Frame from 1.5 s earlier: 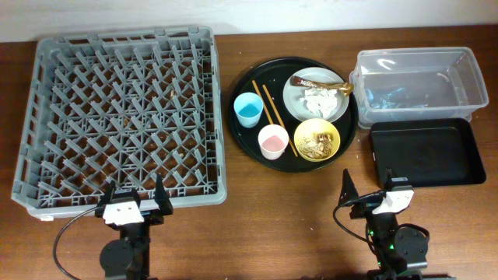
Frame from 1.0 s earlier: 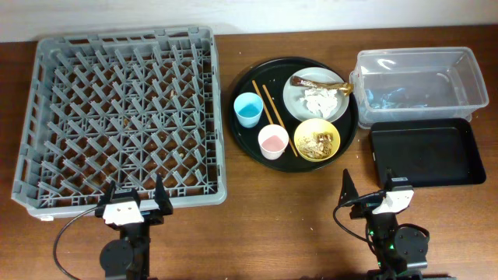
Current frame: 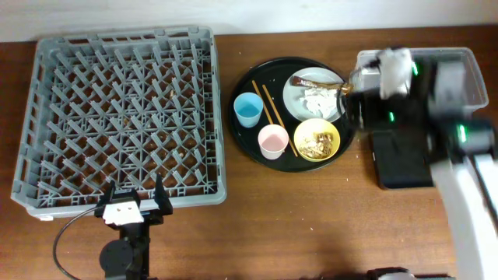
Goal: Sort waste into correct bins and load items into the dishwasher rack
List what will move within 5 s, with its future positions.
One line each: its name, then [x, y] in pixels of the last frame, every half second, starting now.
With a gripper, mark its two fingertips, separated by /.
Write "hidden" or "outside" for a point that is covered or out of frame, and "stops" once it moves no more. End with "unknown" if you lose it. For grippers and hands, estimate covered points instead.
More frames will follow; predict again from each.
crumpled white napkin: [321, 102] [352, 98] [384, 95] [391, 95] stops
brown and gold wrapper: [321, 85] [319, 86] [316, 88] [316, 88] [311, 88] [329, 89] [354, 89] [379, 89] stops
yellow bowl: [317, 140] [317, 140] [317, 140] [317, 140] [317, 140] [317, 140] [317, 140] [317, 140] [333, 137] [377, 127] [406, 141]
food scraps: [317, 145] [317, 145] [317, 145] [317, 145] [317, 145] [317, 145] [317, 145] [317, 145] [334, 143] [381, 134] [410, 169]
robot's right gripper: [343, 98]/[385, 88] [306, 102]/[320, 101] [404, 60]/[412, 63] [312, 54]/[331, 68] [319, 88]/[319, 88] [303, 76]/[327, 87] [325, 70]/[325, 70] [361, 64]/[394, 77] [296, 159]/[308, 150] [349, 121]/[349, 121] [415, 136]/[415, 136]

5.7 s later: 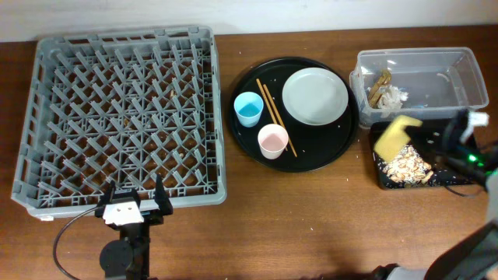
yellow bowl: [397, 138] [303, 135] [310, 140] [315, 144] stops
pink cup: [273, 141] [270, 142] [268, 145] [266, 147] [266, 147] [266, 147] [266, 147] [265, 145] [275, 136] [317, 107] [291, 107]
blue cup: [248, 109] [248, 106] [249, 100] stops
robot's left gripper: [115, 182]/[157, 176] [115, 182]/[157, 176] [115, 182]/[157, 176] [115, 182]/[157, 176] [115, 182]/[157, 176] [115, 182]/[157, 176] [115, 182]/[157, 176] [115, 182]/[157, 176] [115, 182]/[157, 176] [116, 157]/[161, 157] [231, 106]/[233, 129]
robot's right gripper: [406, 129]/[406, 129] [294, 140]/[294, 140] [301, 138]/[301, 138] [294, 139]/[308, 138] [288, 136]/[319, 134] [296, 137]/[330, 137] [299, 115]/[336, 117] [277, 131]/[297, 136] [259, 138]/[259, 138] [313, 114]/[314, 114] [290, 108]/[290, 108]

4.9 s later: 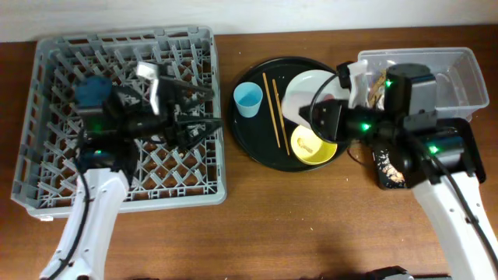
pink cup: [302, 107] [286, 106] [270, 112] [254, 116] [249, 114] [204, 104] [184, 165] [195, 156] stops
blue cup: [248, 99] [248, 99] [248, 99] [248, 99] [248, 99] [248, 99] [248, 99] [248, 99] [248, 99] [262, 102] [283, 105]
robot's left gripper: [211, 92]/[219, 120] [259, 127]/[261, 132] [256, 126]/[263, 118] [247, 123]/[247, 120] [245, 120]/[245, 120] [186, 104]/[198, 95] [173, 158]/[194, 154] [178, 150]/[213, 147] [160, 98]/[200, 92] [139, 97]/[178, 88] [202, 102]/[222, 95]
robot's right gripper: [301, 111]/[302, 111] [310, 97]/[310, 97] [262, 122]/[262, 122] [262, 127]/[262, 127] [260, 130]/[258, 120] [294, 109]/[307, 109] [298, 115]/[317, 118] [298, 117]/[318, 120] [259, 75]/[288, 74] [265, 97]/[266, 97] [302, 104]/[302, 104]

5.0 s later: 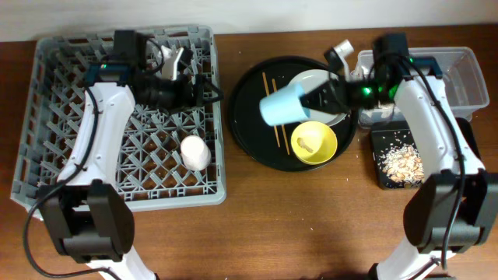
yellow bowl: [314, 143] [314, 143] [314, 143] [314, 143] [314, 143] [314, 143] [314, 143] [277, 100] [214, 38] [171, 40] [184, 54]
blue cup: [284, 106] [266, 87] [236, 96] [224, 93] [202, 94] [195, 111] stops
robot's left gripper: [199, 102]/[223, 95] [228, 105]/[225, 95] [227, 105]/[225, 96] [225, 102]/[223, 96] [170, 89]/[189, 86] [172, 114]/[204, 115] [258, 107]/[286, 113] [296, 138]/[296, 139] [193, 36]/[193, 36] [160, 50]/[160, 50] [184, 62]/[196, 64]
robot's right gripper: [299, 101]/[299, 101] [285, 85]/[285, 85] [247, 96]/[247, 96] [232, 101]/[239, 103] [267, 100]/[284, 107] [270, 105]/[290, 111] [373, 106]/[404, 118] [372, 117]/[409, 131] stops

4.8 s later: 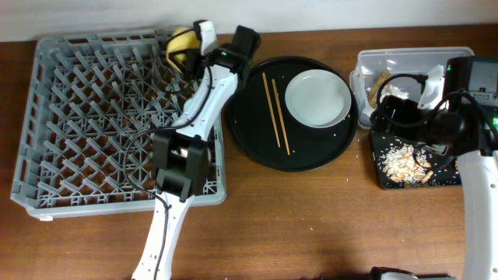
yellow bowl: [182, 49] [189, 63] [191, 66] [191, 66] [191, 66] [191, 66] [191, 66] hidden hidden [191, 66] [191, 66]
grey plate: [318, 98] [318, 98] [318, 98] [315, 100] [314, 101] [315, 101] [316, 102] [247, 55] [193, 46] [146, 50] [141, 51]
robot's left gripper: [170, 55]/[176, 55] [198, 47]/[219, 55] [283, 98]/[304, 98] [292, 102]/[305, 101] [281, 104]/[294, 104] [284, 104]/[290, 104] [288, 102]/[288, 102] [234, 31]/[234, 31] [115, 27]/[115, 27] [129, 43]/[129, 43] [124, 44]/[124, 44]

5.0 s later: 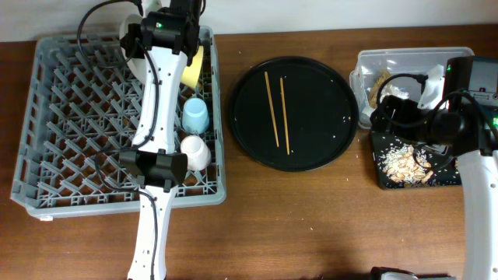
grey plate: [141, 51] [156, 65] stops
wooden chopstick: [272, 110] [272, 110] [272, 110] [272, 110] [265, 114] [264, 115] [260, 116] [256, 117] [225, 124] [193, 132] [162, 140]
wooden chopstick: [285, 116] [285, 116] [285, 116] [285, 116] [272, 121] [271, 122] [266, 123] [262, 124] [272, 121] [281, 117] [290, 114]
robot's left gripper: [124, 44]/[124, 44] [128, 57]/[149, 60] [207, 55]/[242, 59] [272, 103]/[294, 104] [254, 108]/[274, 106] [256, 117]/[273, 110] [247, 112]/[264, 109] [241, 110]/[257, 107] [245, 117]/[260, 113] [249, 87]/[249, 87] [163, 122]/[163, 122]

